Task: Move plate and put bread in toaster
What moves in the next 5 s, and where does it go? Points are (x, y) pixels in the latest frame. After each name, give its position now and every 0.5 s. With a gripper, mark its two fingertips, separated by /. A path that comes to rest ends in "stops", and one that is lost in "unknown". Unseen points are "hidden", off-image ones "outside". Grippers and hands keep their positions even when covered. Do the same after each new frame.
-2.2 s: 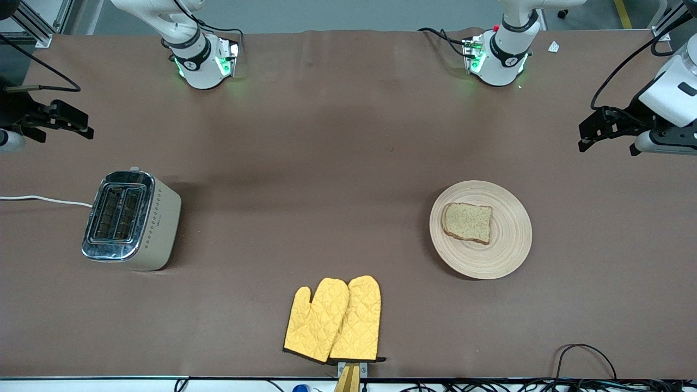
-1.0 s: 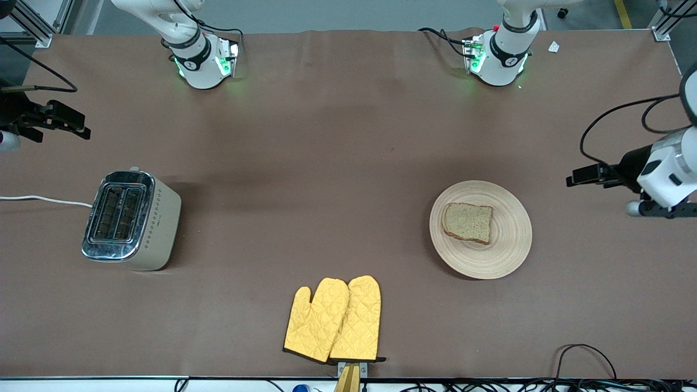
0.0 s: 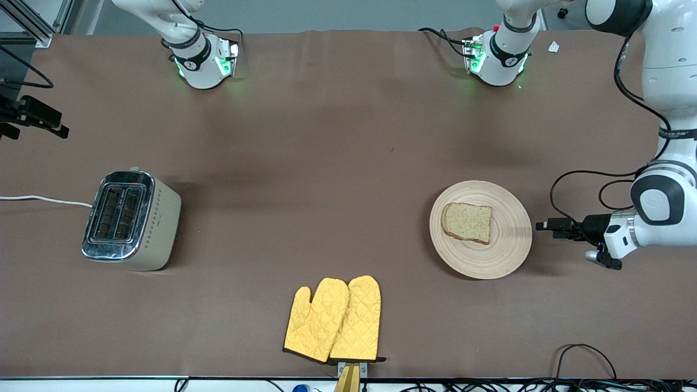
round wooden plate: (480, 230) (480, 230) (480, 230) (452, 226) (417, 222) (359, 222) (292, 224) (278, 223) stops
slice of bread: (468, 222) (468, 222) (468, 222) (442, 218) (408, 213) (350, 214) (283, 217) (269, 218) stops
robot's left gripper: (537, 227)/(553, 235) (518, 230)/(530, 238) (513, 232)/(518, 237) (510, 235)/(512, 237) (463, 237)/(465, 239) (381, 236)/(383, 237) (326, 227)/(328, 228) (313, 226)/(315, 226) (310, 229)/(320, 232) (343, 241)/(362, 247) (422, 239)/(442, 250)
robot's right gripper: (21, 135)/(66, 134) (5, 130)/(52, 130) (5, 126)/(52, 126) (6, 127)/(53, 126) (6, 127)/(53, 126) (0, 126)/(47, 126) outside/(45, 126) (1, 123)/(48, 124) (6, 122)/(52, 123) (44, 141)/(87, 141) (98, 172)/(134, 173)

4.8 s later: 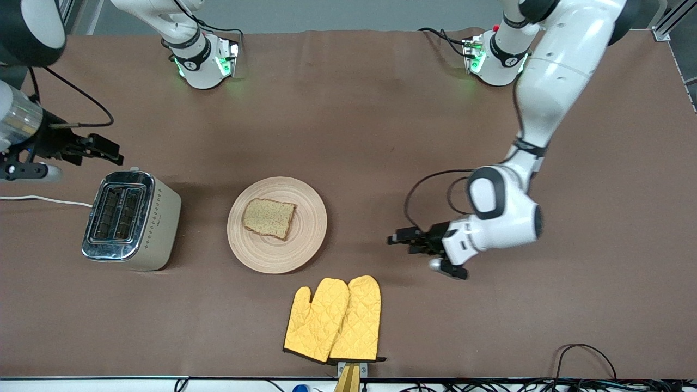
slice of bread: (269, 219) (269, 219) (269, 219) (269, 219) (269, 219) (269, 219) (269, 219) (269, 219) (269, 219) (271, 220) (249, 216)
robot's left gripper: (387, 241)/(407, 250) (479, 230)/(502, 245) (545, 196)/(582, 211) (577, 173)/(621, 179) (585, 157)/(631, 162) (589, 156)/(634, 159) (591, 149)/(638, 152) (595, 149)/(642, 151) (593, 151)/(640, 154) stops
robot's right gripper: (83, 162)/(121, 161) (137, 186)/(172, 189) (200, 211)/(230, 216) (225, 215)/(252, 222) (233, 215)/(254, 221) (235, 215)/(254, 220) (237, 213)/(255, 219) (241, 212)/(257, 216) (246, 212)/(256, 215) (251, 214)/(251, 214) (248, 212)/(248, 212)

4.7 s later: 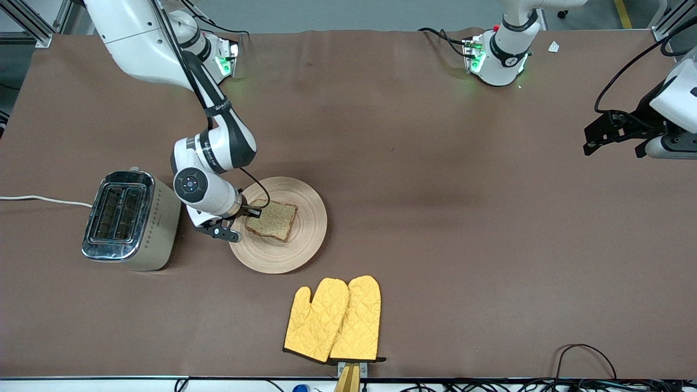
slice of bread: (271, 220) (237, 214) (203, 207) (172, 203) (151, 207) (130, 210) hidden hidden hidden hidden hidden
robot's right gripper: (251, 214)/(251, 214) (240, 209)/(241, 210) (181, 192)/(182, 193) (141, 186)/(142, 186) (115, 187)/(116, 187) (93, 188)/(94, 189) (87, 192)/(88, 192) (87, 195)/(88, 195) (84, 199)/(85, 199) (90, 209)/(91, 209) (102, 212)/(103, 213)

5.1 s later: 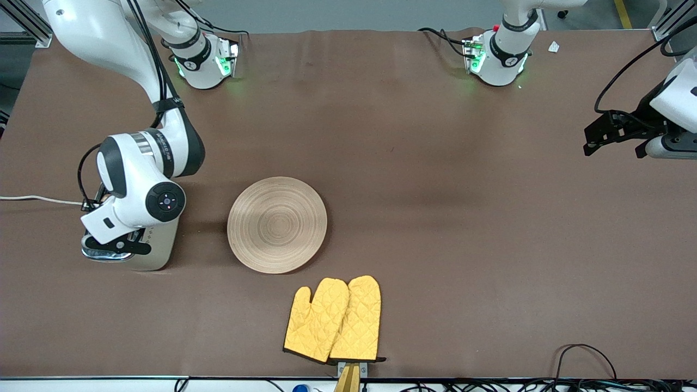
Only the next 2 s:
robot's right gripper: (103, 213)/(105, 213) (105, 213)/(135, 218) (128, 202)/(168, 210) (102, 169)/(144, 183) (52, 140)/(96, 147)

